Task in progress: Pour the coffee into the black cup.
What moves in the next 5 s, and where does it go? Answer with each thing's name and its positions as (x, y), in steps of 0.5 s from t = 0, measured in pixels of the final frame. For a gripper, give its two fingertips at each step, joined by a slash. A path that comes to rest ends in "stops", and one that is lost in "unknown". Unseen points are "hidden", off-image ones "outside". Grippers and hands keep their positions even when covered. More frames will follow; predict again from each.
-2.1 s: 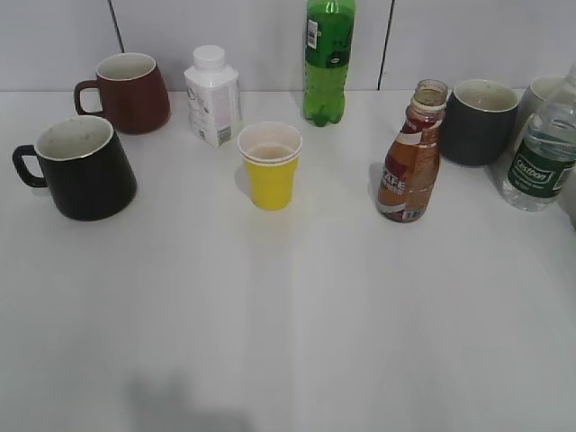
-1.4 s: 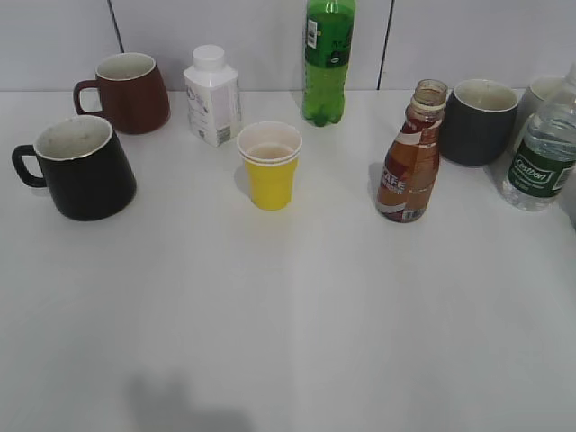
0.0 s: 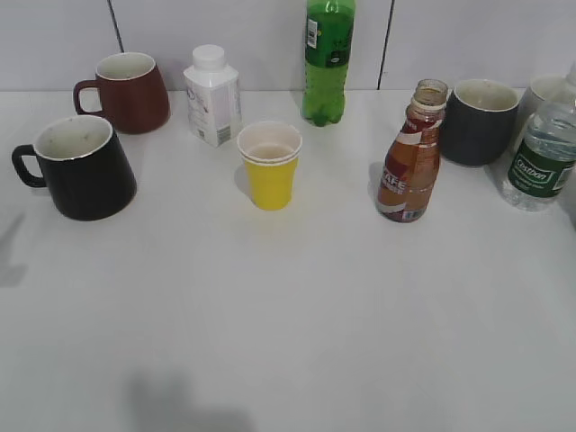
black mug with white interior: (83, 167) (83, 167) (83, 167) (83, 167) (83, 167) (84, 167) (85, 167) (86, 167) (87, 166) (94, 160) (109, 155)
robot's left gripper: outside outside outside/(7, 178) outside/(29, 174) outside/(36, 178) (1, 164)/(39, 164) (1, 161)/(37, 164) (15, 160)/(47, 164) (24, 154)/(52, 158) (46, 141)/(60, 144) (66, 134)/(69, 135)

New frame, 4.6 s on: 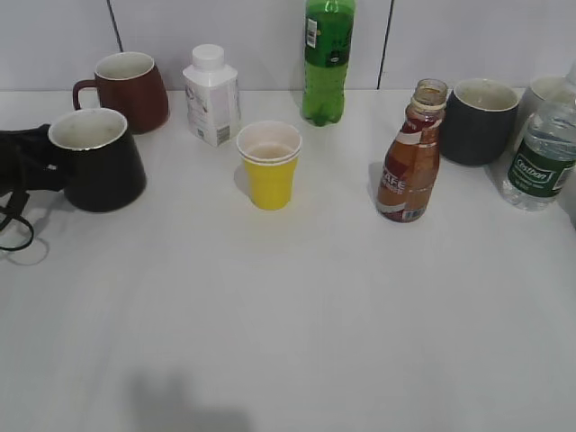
black mug with white interior: (95, 159) (113, 154) (150, 153) (177, 168) (182, 178) stops
robot's left gripper: (55, 136)/(61, 138) (72, 132)/(74, 132) (126, 116)/(128, 117) (178, 120)/(179, 122) (183, 131)/(184, 133) stops
robot's right gripper: outside outside outside outside outside outside outside (496, 150)/(552, 129) (430, 212)/(478, 192) (403, 205)/(446, 188) (380, 177)/(416, 159)

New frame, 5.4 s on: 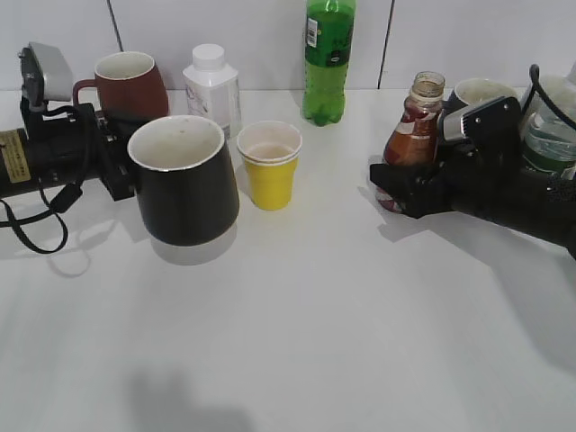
black mug with white interior: (182, 179) (182, 179) (222, 182) (304, 172) (364, 182) (395, 212) (400, 214) (403, 205) stops
brown coffee bottle: (410, 149) (410, 145) (434, 100) (486, 40) (494, 36) (493, 37) (494, 41) (493, 45) stops
robot's left gripper: (183, 131)/(185, 133) (183, 131)/(185, 133) (216, 125)/(217, 127) (297, 113)/(299, 116) (362, 109)/(364, 112) (386, 141)/(388, 143) (392, 146)/(393, 149) (391, 137)/(393, 139) stops
robot's right gripper: (376, 176)/(409, 159) (376, 173)/(406, 158) (388, 148)/(420, 124) (443, 87)/(483, 44) (456, 80)/(491, 18) (463, 69)/outside (467, 69)/outside stops

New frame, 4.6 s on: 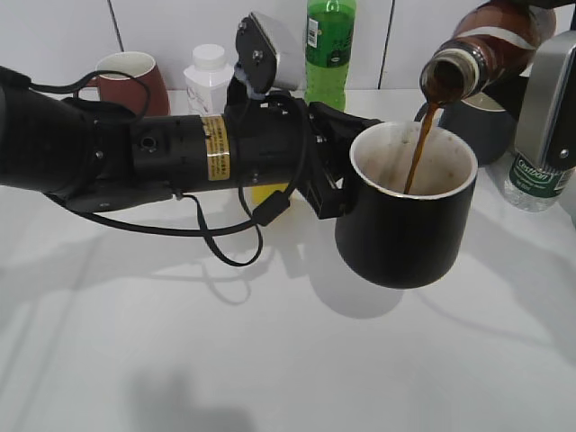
black mug with white interior: (404, 203) (404, 204) (403, 211) (402, 215) stops

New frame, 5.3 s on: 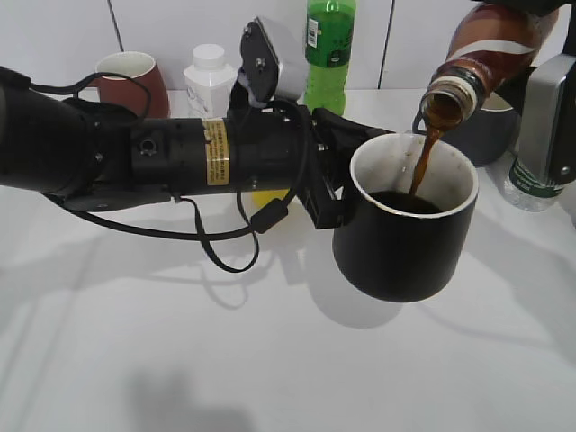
black mug with white interior: (403, 216) (403, 216) (403, 216) (402, 217) (402, 217) (412, 186) (325, 139) (190, 113) (135, 118) (129, 124) (122, 130)
brown coffee bottle: (492, 54) (492, 56) (491, 57) (491, 57) (491, 55) (478, 21) (481, 5) (478, 1) stops
robot's left gripper: (398, 144)/(400, 146) (398, 144)/(400, 146) (398, 144)/(400, 146) (397, 144)/(399, 147) (397, 145)/(399, 147) (403, 117)/(405, 120) (341, 74)/(343, 76) (168, 63)/(170, 65) (79, 68)/(81, 70) (72, 95)/(75, 96) (85, 99)/(87, 100)
robot's right gripper: (475, 64)/outside (475, 63)/outside (476, 62)/outside (478, 60)/outside (477, 57)/outside (441, 49)/outside (432, 34)/outside (432, 21)/outside stops

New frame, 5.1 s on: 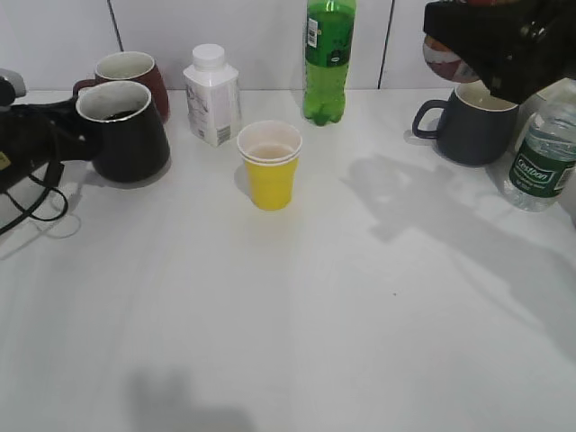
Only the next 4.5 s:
black mug with white interior: (121, 131) (124, 142) (124, 145) stops
brown coffee bottle: (475, 0) (475, 0) (477, 0) (476, 2) (471, 20) (453, 66) (424, 115) (412, 141) (411, 143) (409, 145)
robot's left gripper: (87, 103)/(89, 104) (93, 118)/(96, 119) (88, 125)/(100, 128) (62, 145)/(80, 149) (41, 150)/(70, 157) (14, 116)/(49, 125) (29, 97)/(65, 110) stops
robot's right gripper: (431, 18)/outside (431, 18)/outside (432, 17)/outside (440, 3)/outside (436, 27)/(480, 6) (409, 93)/(446, 74) (385, 151)/(416, 132) (377, 172)/(407, 153) (378, 174)/(408, 154) (374, 177)/(410, 155)

